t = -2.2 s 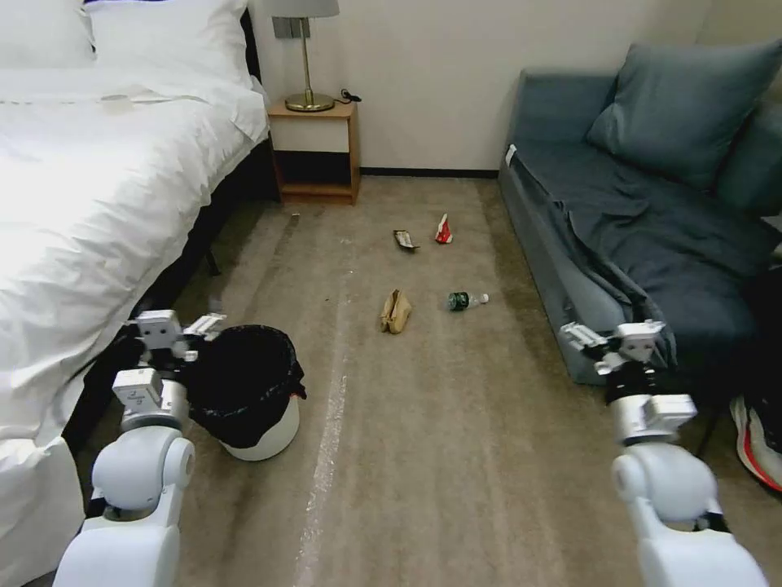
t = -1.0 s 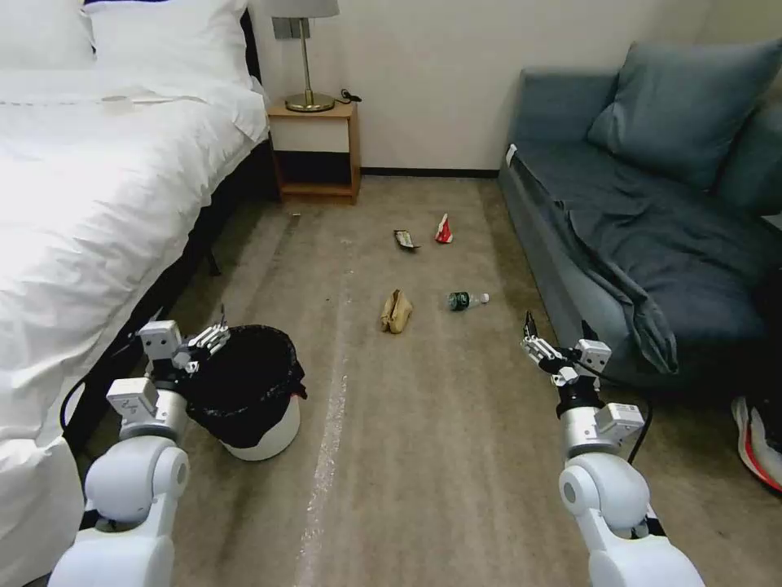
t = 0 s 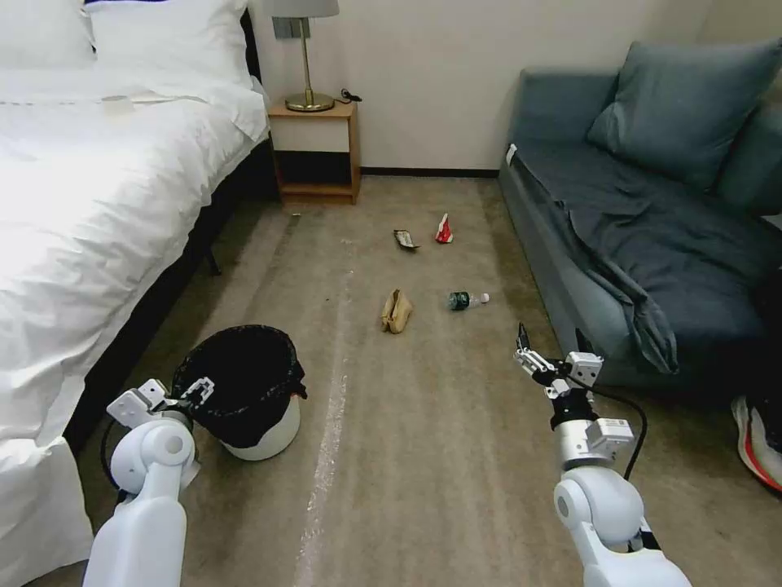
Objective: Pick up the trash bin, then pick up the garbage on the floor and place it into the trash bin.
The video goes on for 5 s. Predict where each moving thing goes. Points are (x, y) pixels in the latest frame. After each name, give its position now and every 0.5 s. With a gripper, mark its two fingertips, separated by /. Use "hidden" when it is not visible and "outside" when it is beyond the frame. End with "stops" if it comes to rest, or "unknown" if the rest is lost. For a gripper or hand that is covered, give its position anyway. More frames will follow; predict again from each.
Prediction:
white trash bin with black liner: (241, 390) (244, 388) (234, 374) (223, 360) (216, 354) stops
plastic bottle with green label: (467, 301) (467, 301) (467, 301) (467, 301) (467, 301) (467, 303) (469, 312) (474, 329) (479, 347) (484, 365) (490, 388)
brown paper bag: (396, 312) (396, 312) (396, 312) (396, 312) (396, 312) (395, 314) (395, 325) (397, 343) (398, 362) (400, 383) (400, 408)
red and white wrapper: (444, 230) (444, 230) (444, 230) (444, 230) (444, 230) (443, 231) (444, 237) (447, 248) (450, 258) (453, 269) (457, 283)
yellow and brown snack wrapper: (404, 241) (404, 241) (404, 241) (404, 241) (404, 241) (404, 242) (404, 249) (406, 259) (407, 270) (409, 282) (411, 295)
robot's left gripper: (165, 415)/(205, 381) (196, 406)/(217, 388) (204, 397)/(205, 396) (164, 361)/(166, 361) (144, 358)/(146, 357) (153, 364)/(155, 363) stops

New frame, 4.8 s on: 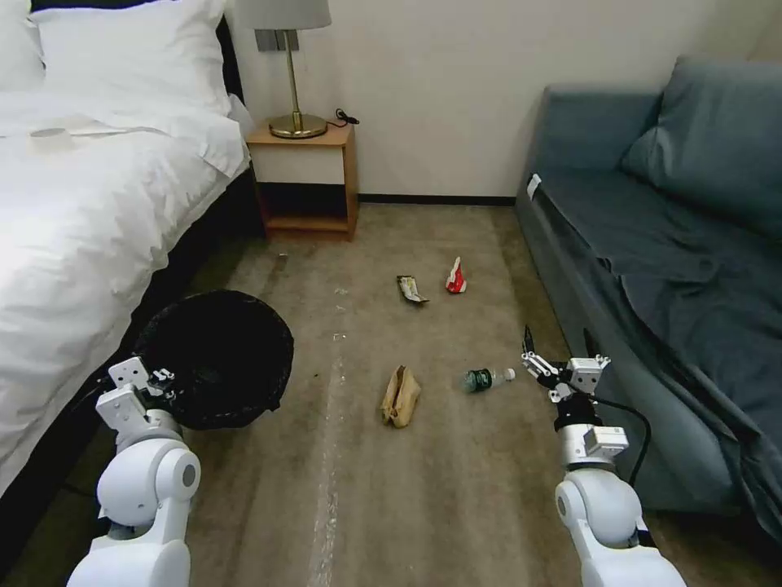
white trash bin with black liner: (214, 360) (216, 360) (218, 361) (230, 364) (240, 369) (239, 371) (239, 372) (241, 373) (246, 373) (250, 373) (253, 373)
plastic bottle with green label: (487, 379) (495, 403) (499, 423) (501, 430) stops
brown paper bag: (400, 397) (402, 423) (403, 444) (403, 452) stops
red and white wrapper: (456, 278) (460, 291) (462, 302) stops
yellow and brown snack wrapper: (411, 290) (413, 303) (414, 315) stops
robot's left gripper: (152, 366)/(153, 365) (155, 366)/(156, 365) (153, 367)/(154, 366) (172, 371)/(173, 371) (177, 377)/(179, 376) (178, 378)/(179, 378) (176, 380)/(177, 380) (177, 383)/(179, 382) (188, 378)/(189, 377) stops
robot's right gripper: (584, 331)/(527, 329) (584, 332)/(528, 330) (583, 332)/(527, 331) (565, 328)/(517, 313) (510, 386)/(472, 359) (497, 430)/(461, 403) (493, 432)/(459, 405) (516, 442)/(485, 411) (519, 446)/(492, 412) (506, 439)/(491, 420) (502, 436)/(500, 432)

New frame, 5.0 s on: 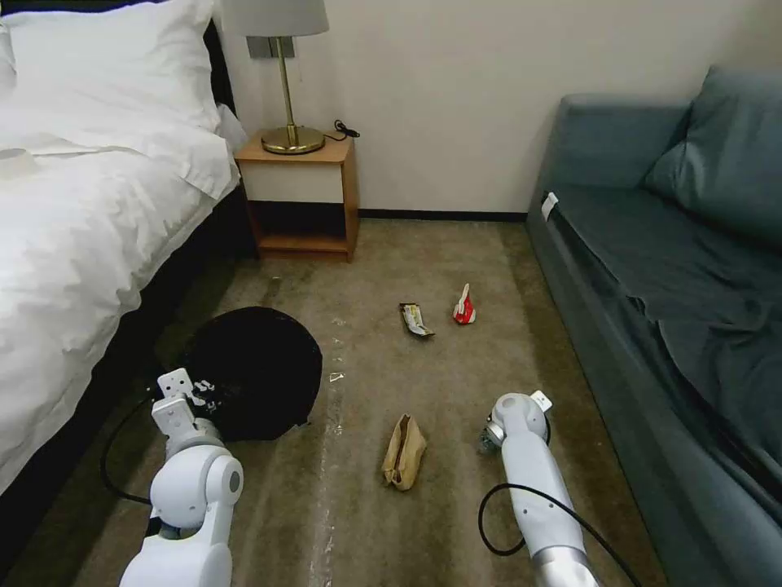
white trash bin with black liner: (253, 373) (266, 378) (299, 378) (302, 376) (309, 375) (303, 375) (294, 369) stops
plastic bottle with green label: (502, 432) (505, 331) (378, 295) (315, 313) (315, 322) (304, 383) (296, 393) stops
robot's left gripper: (190, 378)/(192, 377) (210, 382)/(211, 381) (244, 380)/(245, 379) (250, 377)/(251, 376) (256, 375)/(258, 375) (253, 376)/(254, 376) (238, 375)/(239, 374) stops
robot's right gripper: (502, 436)/(500, 432) (505, 341)/(501, 339) (380, 302)/(375, 302) (317, 329)/(313, 329) (327, 337)/(305, 338) (346, 330)/(298, 331) (413, 346)/(369, 337) (412, 425)/(370, 420) (413, 437)/(372, 435) (420, 441)/(389, 440) (409, 435)/(400, 435)

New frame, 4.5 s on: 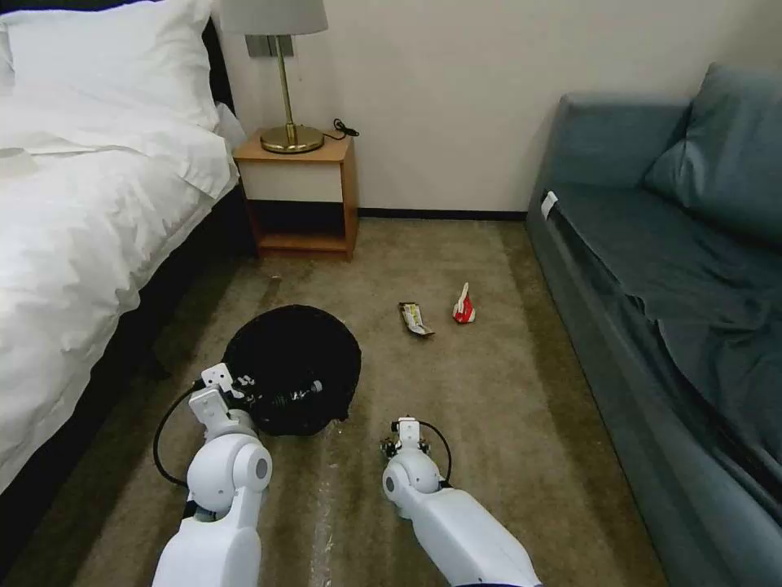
white trash bin with black liner: (292, 369) (293, 370) (293, 370) (294, 368) (297, 367) (301, 367) (294, 366) (291, 359) (291, 353) stops
plastic bottle with green label: (296, 395) (296, 396) (296, 396) (297, 394) (300, 392) (304, 391) (298, 391) (295, 381) (294, 373) stops
brown paper bag: (403, 452) hidden hidden (380, 293) (334, 292) (309, 318) (304, 369) (302, 371) (302, 364) stops
robot's left gripper: (238, 374)/(239, 373) (238, 375)/(239, 374) (239, 375)/(239, 374) (239, 371)/(240, 371) (242, 371)/(243, 371) (248, 369)/(249, 368) (245, 369)/(246, 368) (239, 355)/(240, 355) (237, 345)/(238, 345) stops
robot's right gripper: (420, 441)/(389, 440) (409, 435)/(400, 435) (405, 432)/(405, 432) (409, 333)/(409, 333) (333, 270)/(333, 270) (317, 308)/(307, 309) (340, 302)/(301, 306) (491, 303)/(442, 300) (539, 325)/(490, 322) (535, 329)/(486, 326) (534, 335)/(486, 332)

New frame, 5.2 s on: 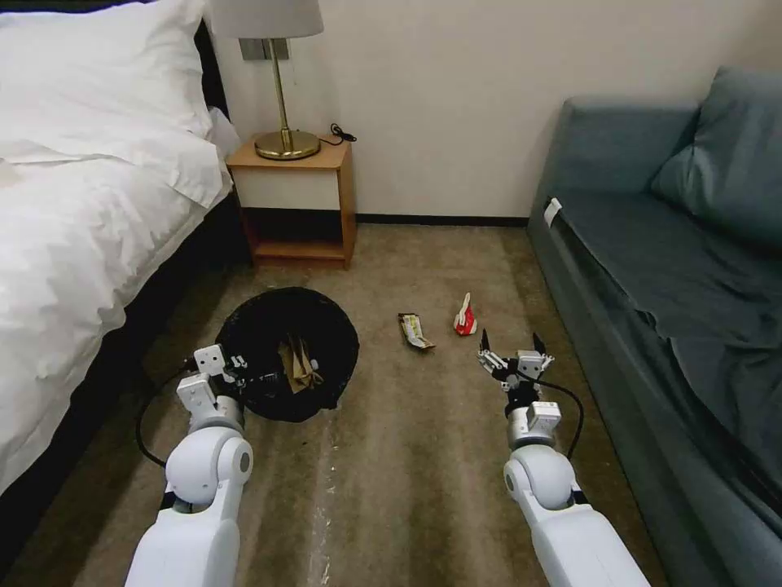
red and white wrapper: (464, 318) (469, 333) (474, 348) (477, 364) (481, 382) (485, 400) (486, 406) stops
yellow and brown snack wrapper: (414, 331) (416, 348) (418, 364) (420, 381) (421, 400) (422, 418) (423, 424) stops
robot's right gripper: (533, 336)/(485, 332) (531, 338)/(483, 334) (527, 341)/(479, 339) (521, 342)/(474, 341) (519, 342)/(472, 341) (514, 342)/(467, 342) (484, 343)/(440, 347) (460, 363)/(421, 371) (485, 382)/(447, 389) (497, 394)/(460, 401) (499, 406)/(462, 412)

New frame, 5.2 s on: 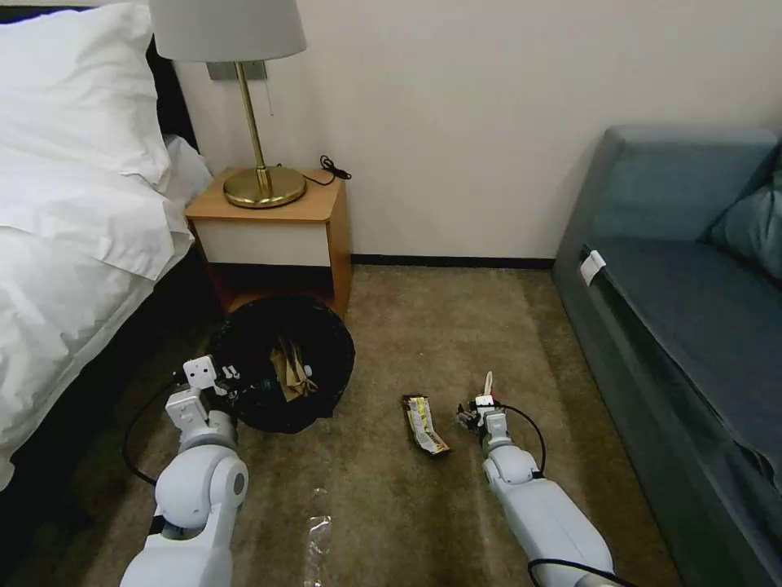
red and white wrapper: (486, 406) (482, 405) (470, 383) (449, 330) (390, 311) (321, 300) (303, 340) (304, 388) (304, 390) (302, 395) (299, 399)
robot's left gripper: (223, 358)/(225, 358) (220, 354)/(221, 353) (224, 357)/(225, 357) (226, 360)/(228, 359) (227, 358)/(228, 358) (233, 357)/(235, 357) (241, 361)/(242, 360) (241, 363)/(243, 363) (239, 363)/(241, 362) (237, 367)/(238, 366) (232, 373)/(234, 372)
robot's right gripper: (495, 401)/(461, 407) (487, 404)/(474, 406) (482, 407)/(482, 407) (467, 359)/(467, 359) (369, 282)/(369, 282) (326, 290)/(326, 290) (321, 341)/(315, 344) (336, 336)/(305, 348) (391, 307)/(344, 317) (434, 362)/(395, 377) (441, 400)/(412, 426)

